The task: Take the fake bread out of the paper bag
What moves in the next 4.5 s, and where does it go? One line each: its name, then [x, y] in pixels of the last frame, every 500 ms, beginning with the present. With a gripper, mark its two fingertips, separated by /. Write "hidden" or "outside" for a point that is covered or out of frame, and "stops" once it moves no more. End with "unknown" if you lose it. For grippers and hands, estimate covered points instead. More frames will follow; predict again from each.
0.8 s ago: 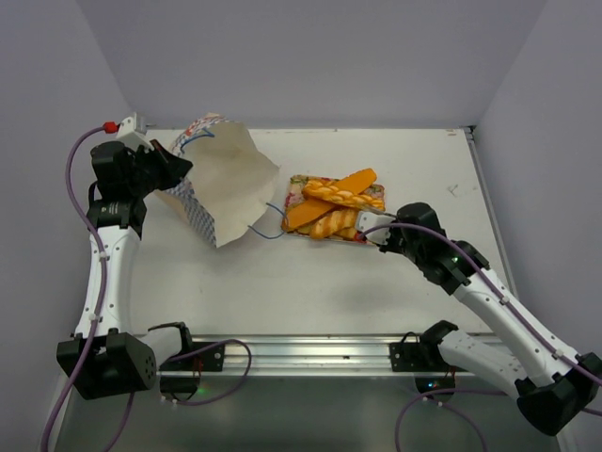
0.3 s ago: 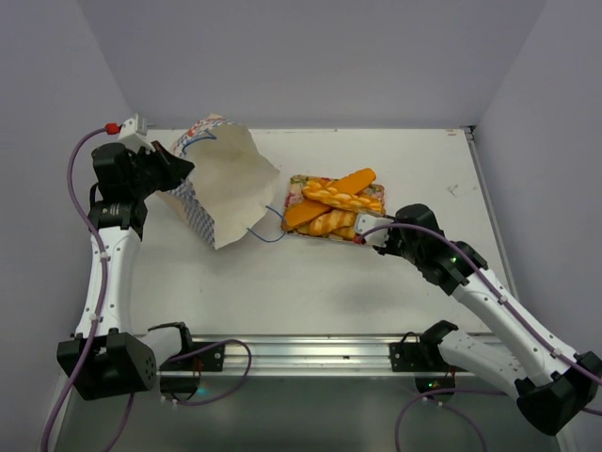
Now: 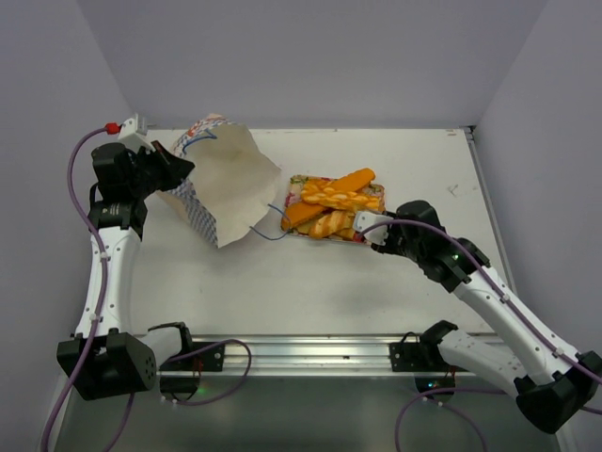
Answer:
blue checkered paper bag: [220, 181] [220, 182] [245, 166] [240, 144] [229, 134] stops
metal tongs: [379, 222] [376, 220] [368, 211] [374, 201] [384, 194] [408, 187] [426, 191] [425, 210] [422, 218] [422, 218]
robot's left gripper: [192, 163]/[192, 163] [193, 163]/[193, 163] [204, 151]/[204, 151] [201, 136]/[201, 136] [189, 132]/[194, 122] [168, 116]/[183, 104] [164, 180]/[192, 175] [172, 196]/[199, 192] [174, 200]/[203, 196] [175, 204]/[204, 201]
robot's right gripper: [395, 236]/[399, 222] [390, 234]/[396, 219] [373, 218]/[379, 206] [381, 212]/[388, 201] [387, 208]/[395, 198] [406, 198]/[416, 191] [422, 198]/[432, 196] [421, 225]/[436, 222] [423, 223]/[452, 215] [443, 190]/[484, 187]

